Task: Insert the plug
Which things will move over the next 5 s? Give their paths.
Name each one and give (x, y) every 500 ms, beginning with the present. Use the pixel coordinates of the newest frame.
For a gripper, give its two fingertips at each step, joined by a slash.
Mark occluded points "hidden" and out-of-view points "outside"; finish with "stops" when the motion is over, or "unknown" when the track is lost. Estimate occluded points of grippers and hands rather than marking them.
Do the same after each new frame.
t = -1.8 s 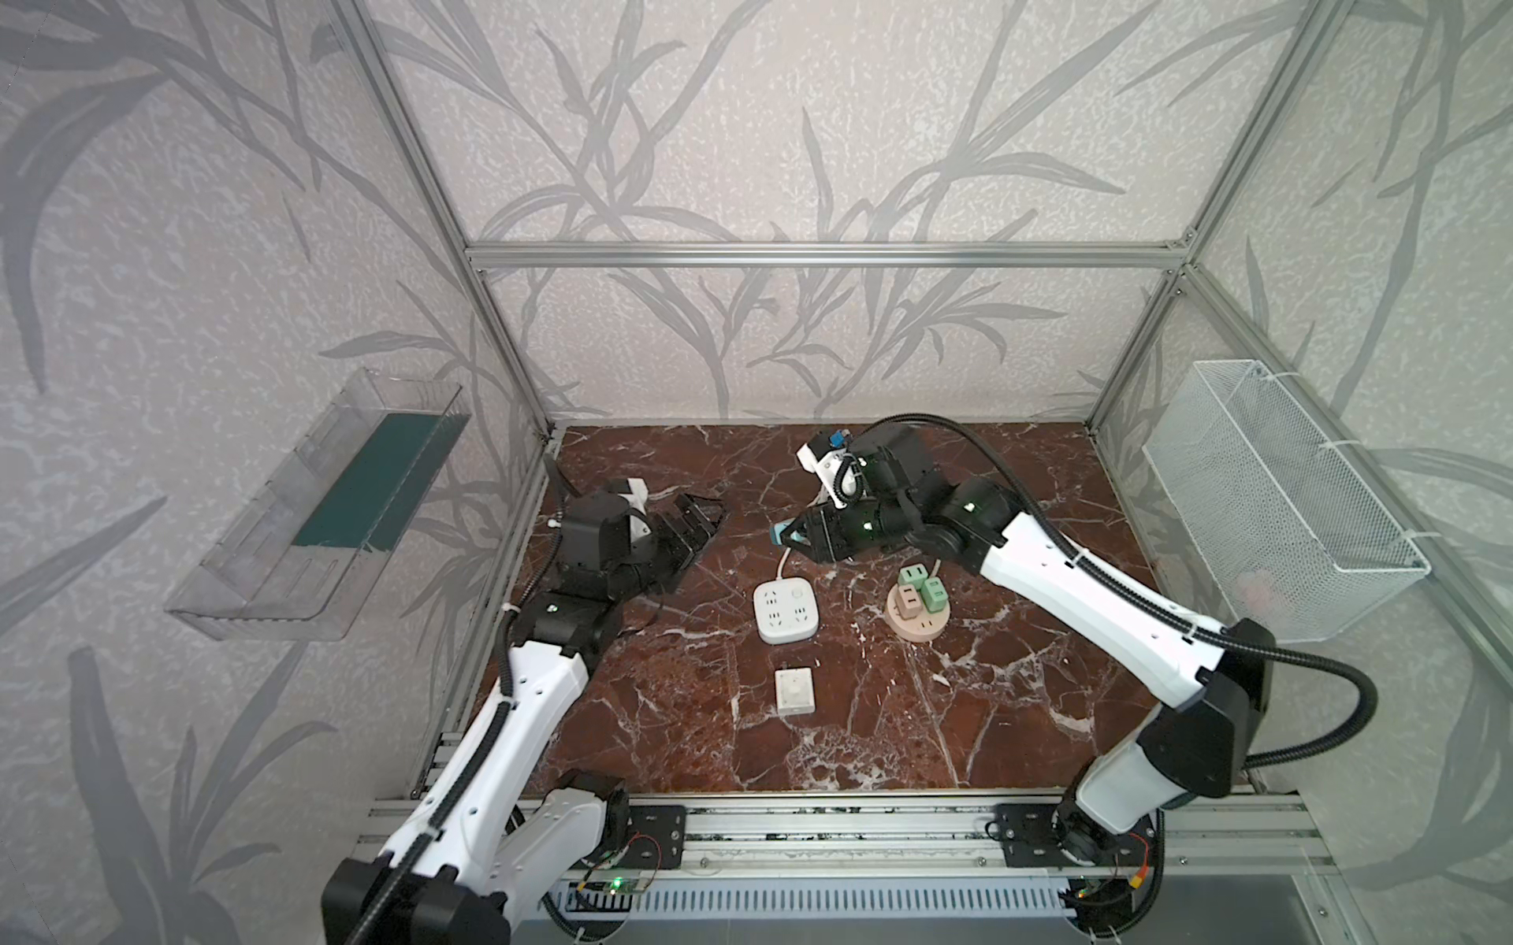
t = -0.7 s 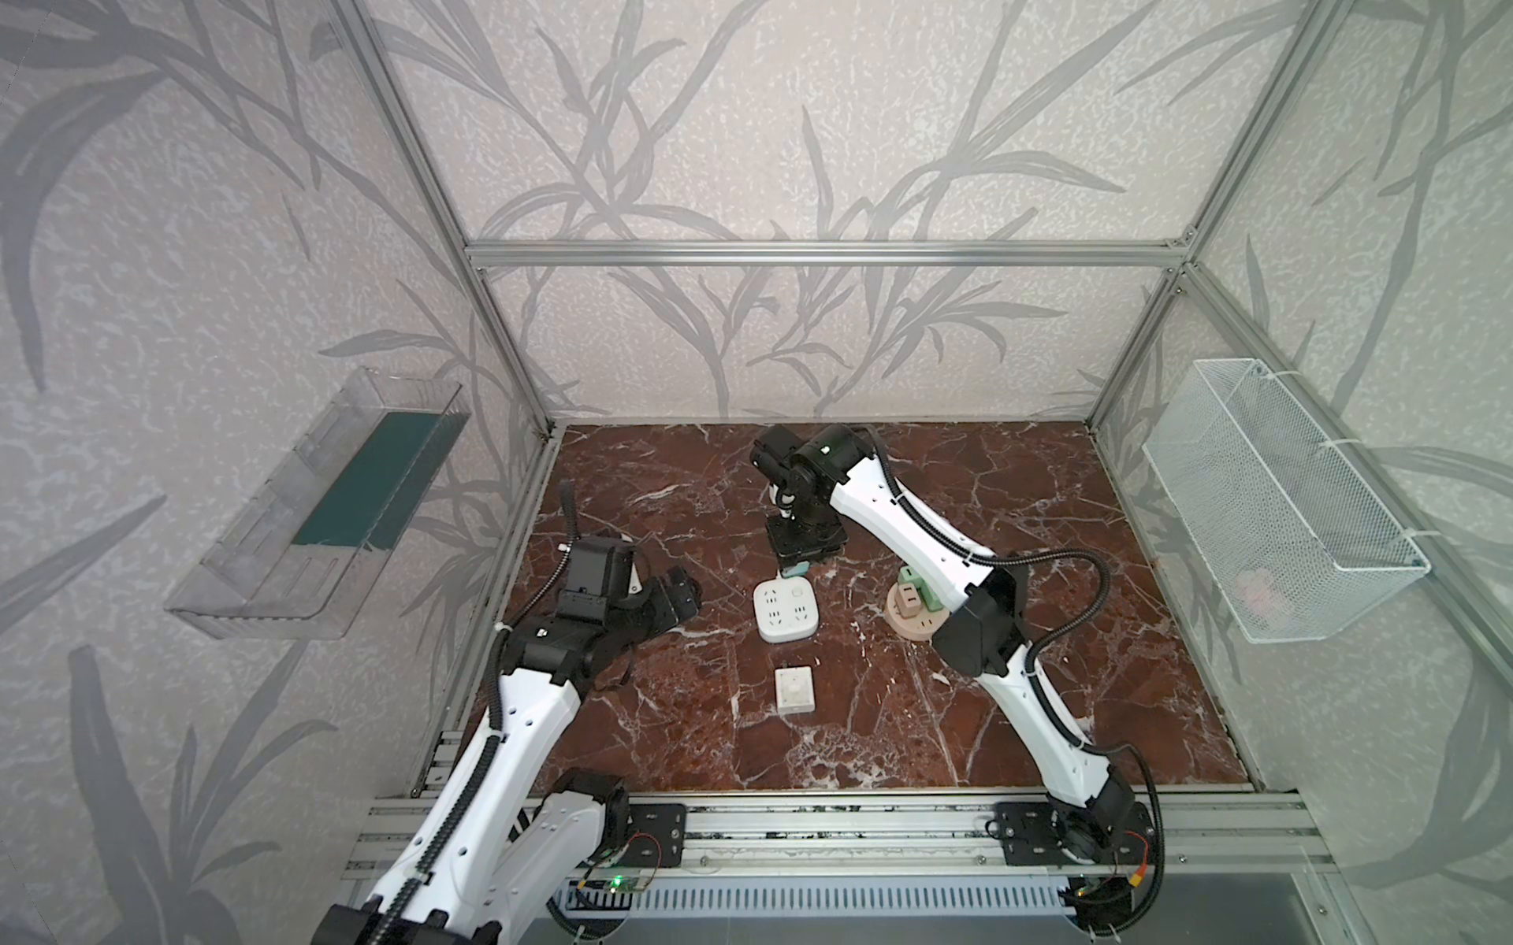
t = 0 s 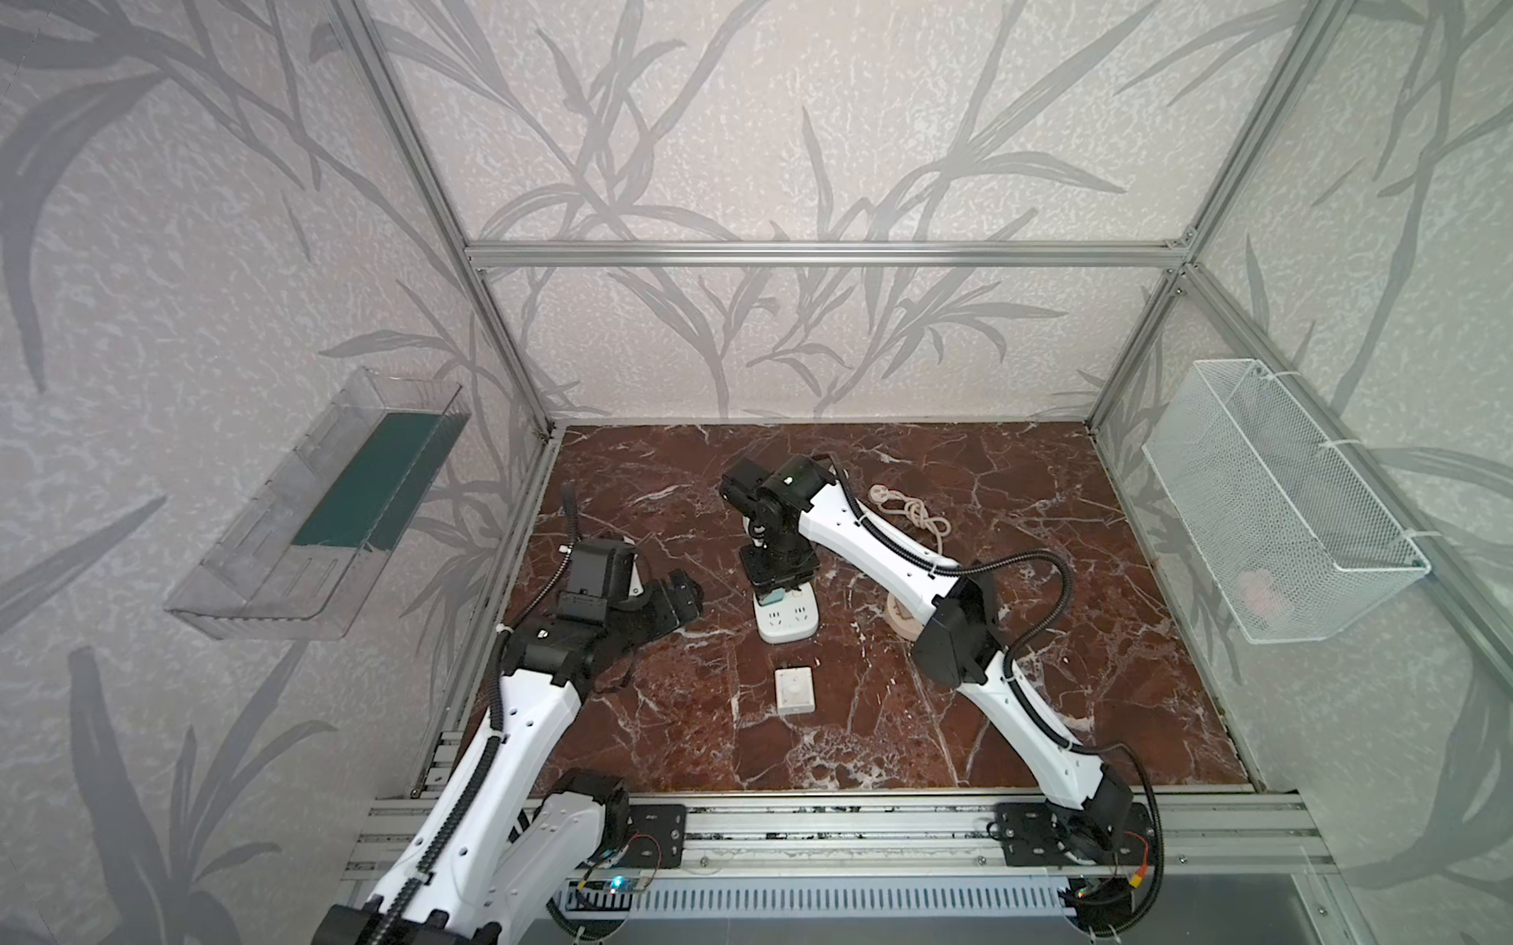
teal plug: (771, 593) (771, 593) (771, 595) (763, 594) (768, 597) (785, 605) (799, 611) (799, 607) (804, 595) stops
white square power strip: (785, 610) (785, 610) (785, 610) (778, 606) (784, 609) (800, 617) (813, 623) (813, 621) (816, 609) stops
robot's right gripper: (759, 596)/(783, 589) (760, 594)/(783, 586) (760, 598)/(784, 591) (758, 597)/(781, 589) (753, 601)/(776, 593) (788, 618)/(811, 608) (790, 619)/(812, 609) (787, 614)/(811, 607) (793, 591)/(817, 588) (784, 588)/(829, 582) (765, 554)/(825, 546)

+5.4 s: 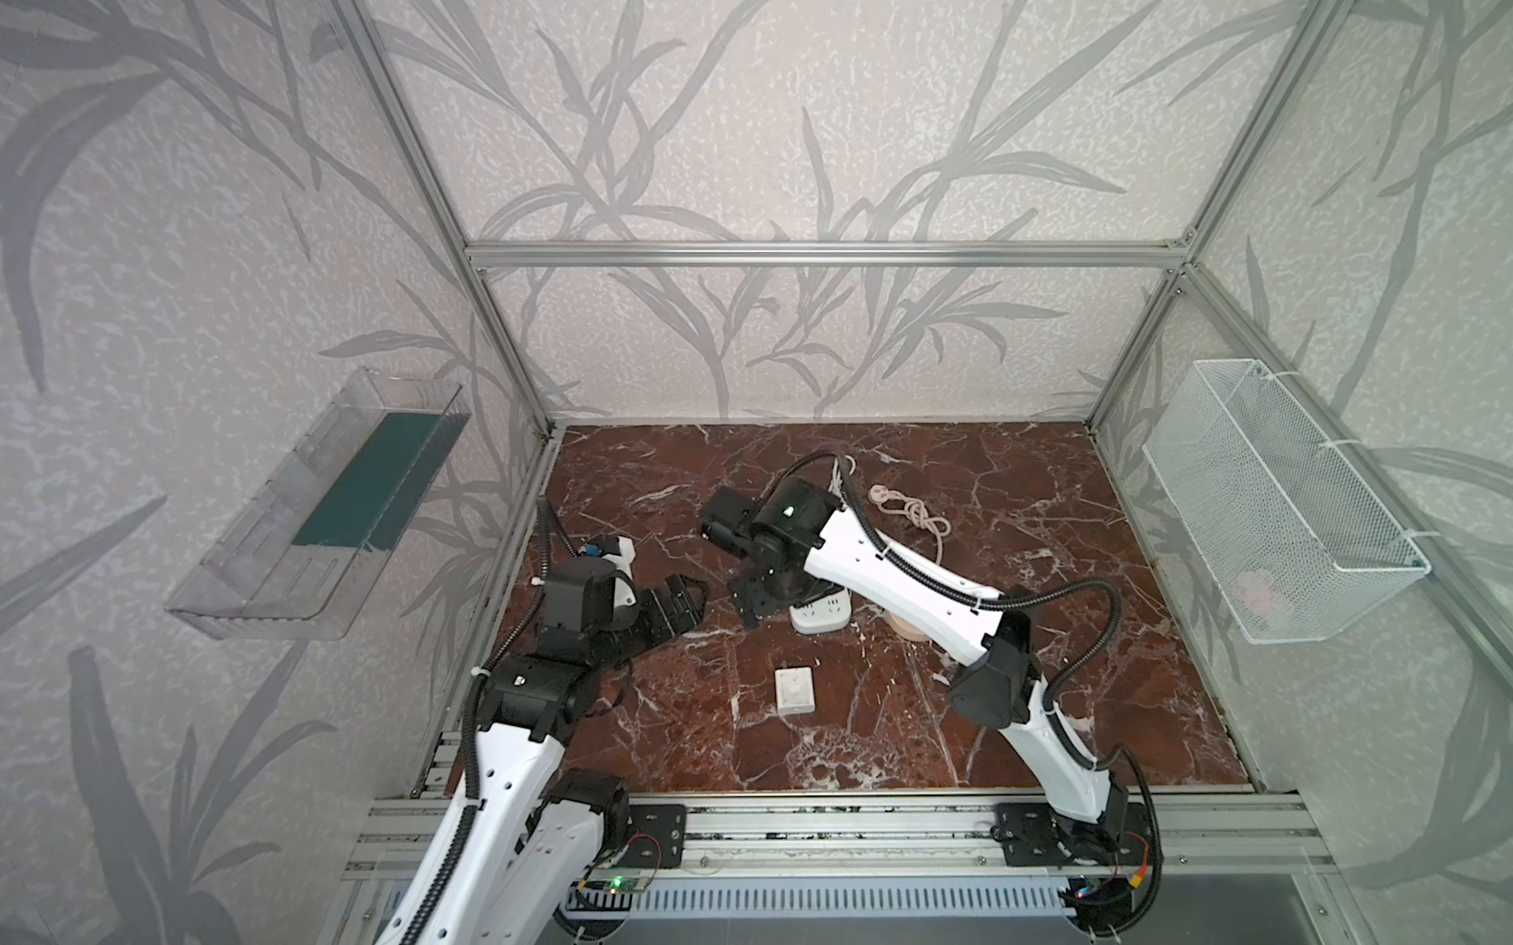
white charger plug: (794, 690) (794, 690) (796, 691) (801, 692) (823, 690) (812, 660) (800, 645) stops
robot's left gripper: (657, 612)/(707, 587) (646, 624)/(698, 599) (642, 628)/(693, 601) (648, 627)/(698, 598) (653, 630)/(699, 604) (702, 649)/(736, 624) (742, 648)/(773, 624) (766, 642)/(792, 622) (780, 637)/(797, 624) (784, 636)/(794, 629) (775, 641)/(786, 634)
robot's right gripper: (756, 613)/(816, 588) (782, 675)/(831, 656) (769, 687)/(816, 665) (778, 704)/(820, 684) (797, 710)/(823, 696) (808, 671)/(832, 651) (796, 663)/(820, 643) (789, 668)/(811, 647) (782, 662)/(804, 641) (778, 664)/(800, 644) (774, 656)/(804, 626)

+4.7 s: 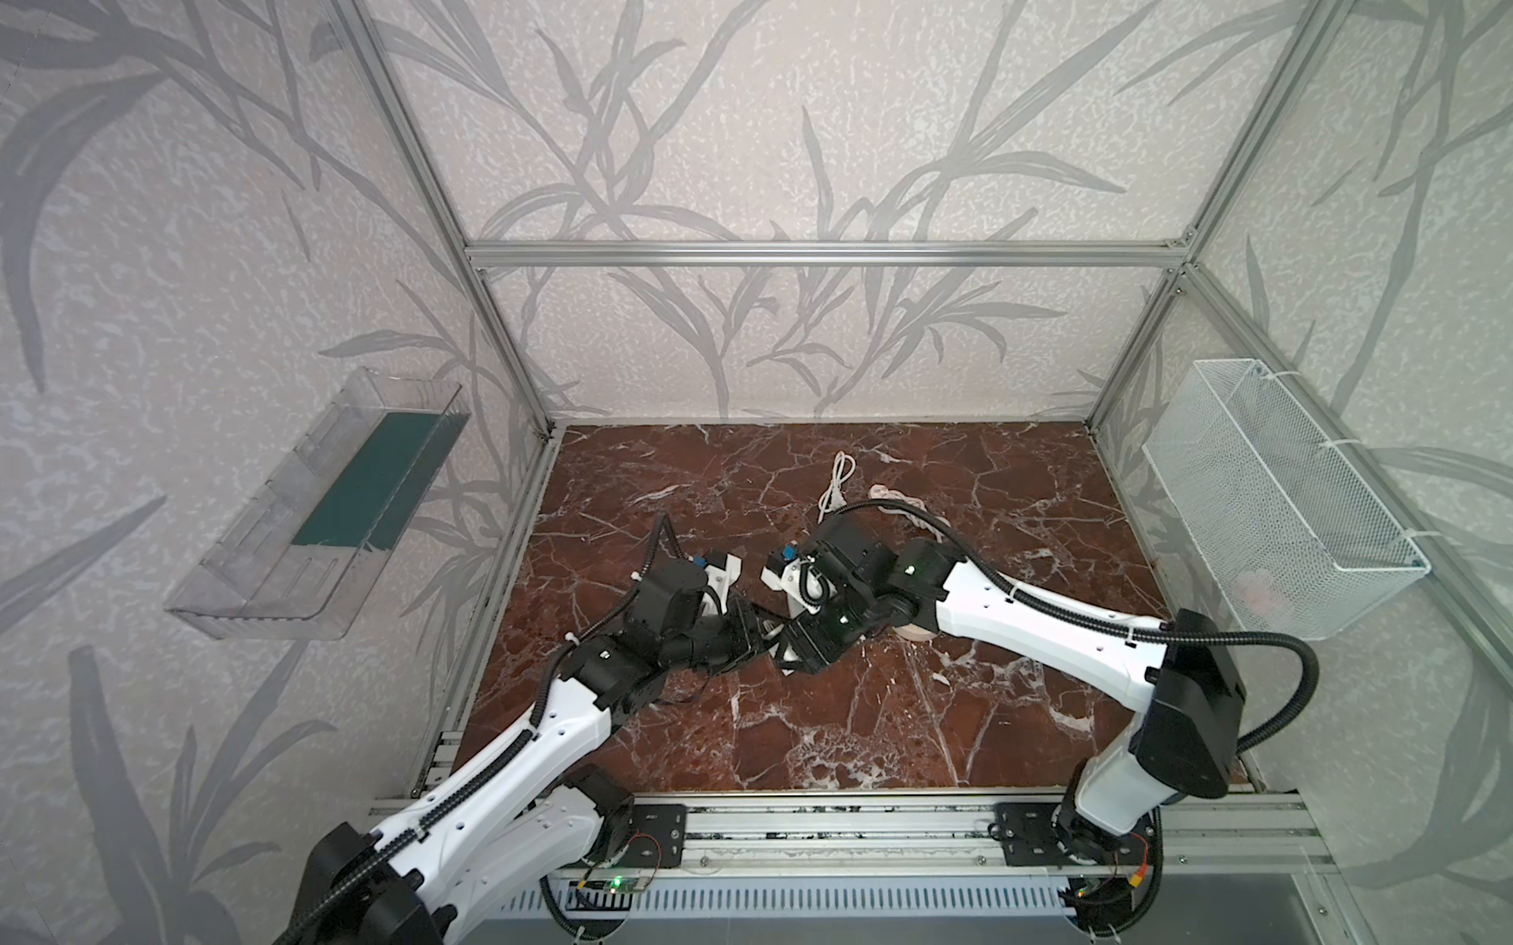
white charger plug: (790, 647) (787, 640) (804, 614) (811, 617) (805, 619) (834, 557) (857, 558) (851, 580) (845, 593) stops
robot's left gripper: (783, 635)/(794, 628) (775, 624)/(786, 617) (796, 603)/(806, 591) (808, 609)/(816, 596) (803, 614)/(810, 600) (720, 557)/(757, 528) (678, 580)/(725, 561) (678, 595)/(725, 577) stops
robot's right gripper: (777, 664)/(800, 644) (802, 636)/(824, 609) (836, 627)/(865, 589) (807, 650)/(829, 608) (810, 632)/(820, 611) (836, 567)/(853, 549) (852, 560)/(871, 551) (842, 577)/(860, 571) (837, 587)/(855, 582) stops

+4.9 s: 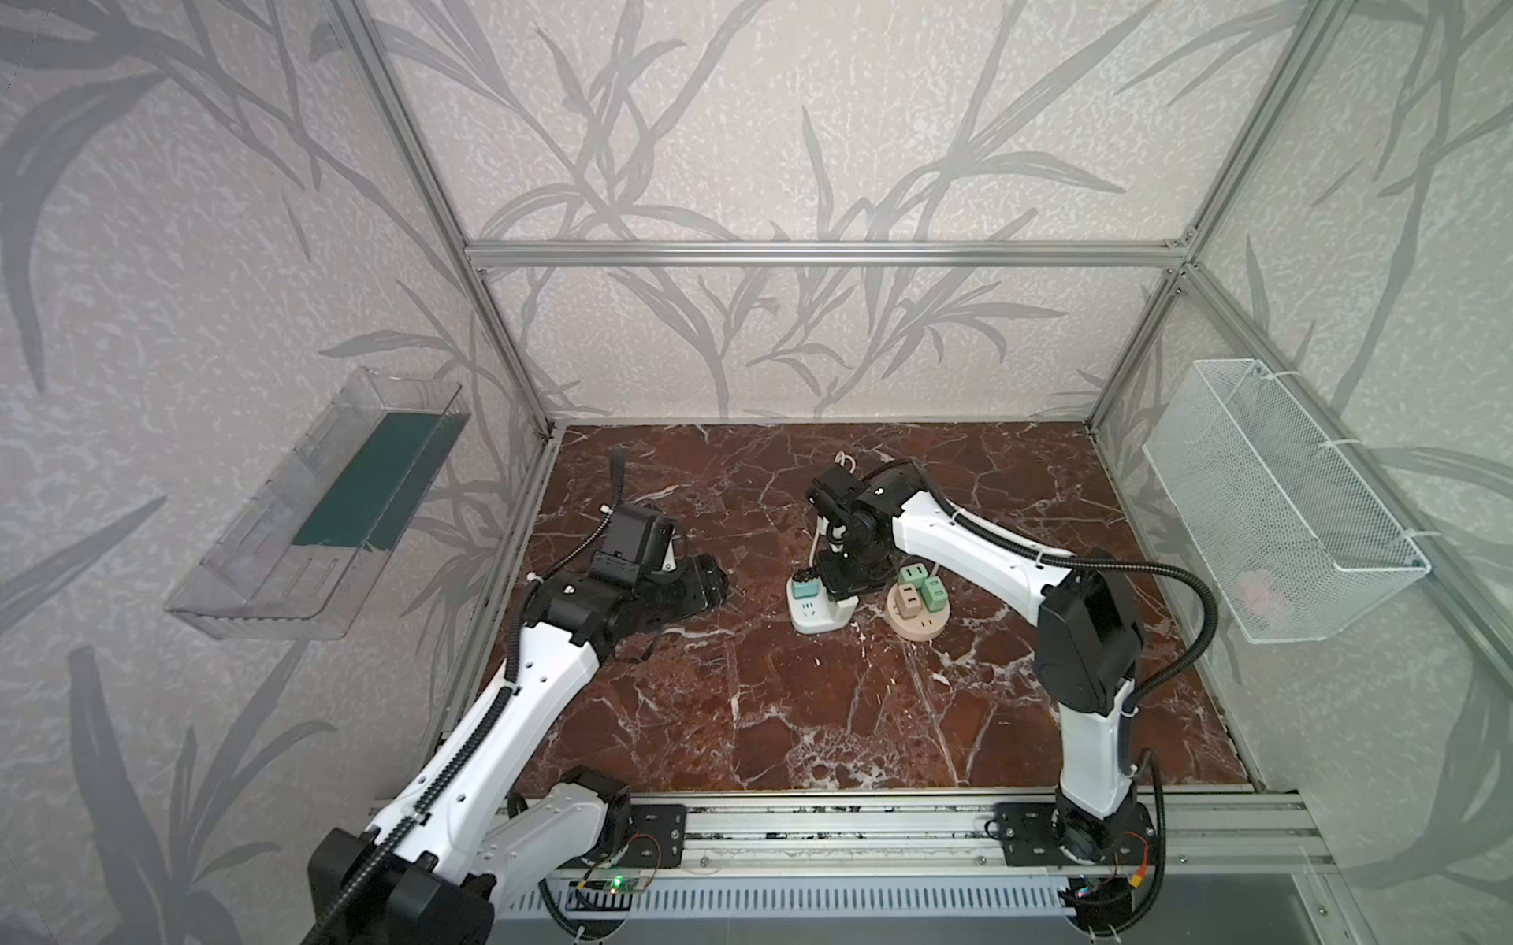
white charger plug: (839, 600) (839, 600) (836, 600) (833, 596) (825, 587) (820, 581) stops
robot's left gripper: (681, 599)/(728, 582) (684, 598)/(730, 580) (685, 598)/(731, 580) (688, 601)/(733, 584) (694, 603)/(739, 588) (696, 605)/(742, 590) (691, 598)/(739, 583) (661, 585)/(718, 569) (593, 548)/(659, 532) (549, 590)/(608, 566) (579, 561)/(637, 547)
robot's right gripper: (831, 597)/(849, 592) (833, 595)/(851, 591) (830, 594)/(848, 591) (825, 590)/(843, 586) (815, 588)/(833, 583) (810, 586)/(827, 580) (815, 584)/(848, 576) (884, 605)/(943, 587) (928, 579)/(992, 569) (944, 578)/(1009, 566) (994, 571)/(1055, 569)

